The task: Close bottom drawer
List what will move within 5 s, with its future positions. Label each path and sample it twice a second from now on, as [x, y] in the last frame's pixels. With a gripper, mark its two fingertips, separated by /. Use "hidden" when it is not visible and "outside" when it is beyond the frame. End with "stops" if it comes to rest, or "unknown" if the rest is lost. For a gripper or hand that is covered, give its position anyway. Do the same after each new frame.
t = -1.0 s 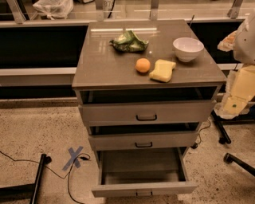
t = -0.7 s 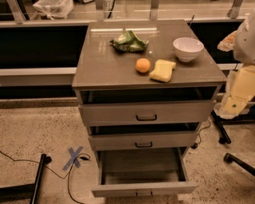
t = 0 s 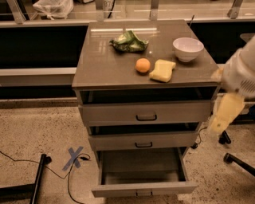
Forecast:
robot gripper with yellow fingers: [212, 76]/[212, 131] [204, 108]/[205, 156] [198, 134]/[197, 177] [193, 157]/[190, 197] [188, 168]/[185, 202] [183, 173]/[181, 202] [173, 177]/[173, 202] [168, 177]/[168, 202] [163, 180]/[165, 202] [161, 185]/[163, 202] [160, 193]/[163, 202]

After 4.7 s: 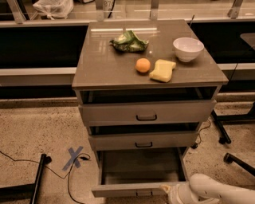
grey drawer with black handle: [143, 172] [143, 172] [143, 172] [143, 172] [143, 171] [143, 169] [142, 165] [142, 159] [141, 157] [141, 156] [141, 153]
robot gripper with yellow fingers: [160, 186]/[163, 202] [160, 196]/[163, 202] [160, 198]/[162, 202] [159, 196]/[160, 199] [158, 192]/[159, 195] [157, 188]/[158, 191] [156, 182]/[157, 184] [155, 175]/[157, 178] [154, 171]/[155, 174] [153, 168]/[154, 171] [153, 164]/[154, 167]

